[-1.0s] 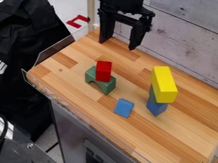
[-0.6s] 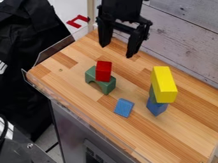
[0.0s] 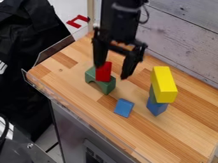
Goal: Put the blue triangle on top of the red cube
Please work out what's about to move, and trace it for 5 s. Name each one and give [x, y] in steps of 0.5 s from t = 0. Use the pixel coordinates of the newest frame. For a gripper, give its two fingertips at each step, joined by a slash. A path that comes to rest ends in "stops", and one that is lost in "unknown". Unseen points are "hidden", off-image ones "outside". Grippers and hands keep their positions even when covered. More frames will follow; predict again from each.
blue triangular block: [124, 108] [124, 108] [124, 108] [124, 108] [124, 108] [124, 108] [121, 104] [117, 98] [111, 85] [104, 70] [100, 62]
black robot gripper: [97, 67]/[123, 79] [94, 89]/[119, 101] [101, 101]/[127, 113] [103, 108]/[129, 120] [103, 110]/[129, 122] [104, 112]/[129, 123] [104, 108]/[126, 117] [105, 103]/[123, 109] [99, 90]/[117, 95] [93, 75]/[111, 80] [88, 68]/[108, 72]

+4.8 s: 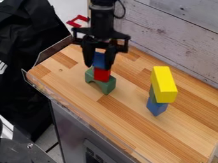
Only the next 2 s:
black robot gripper: [89, 67]/[107, 70] [87, 70]/[109, 74] [89, 67]/[113, 71] [95, 53]/[121, 58] [102, 39]/[129, 45]

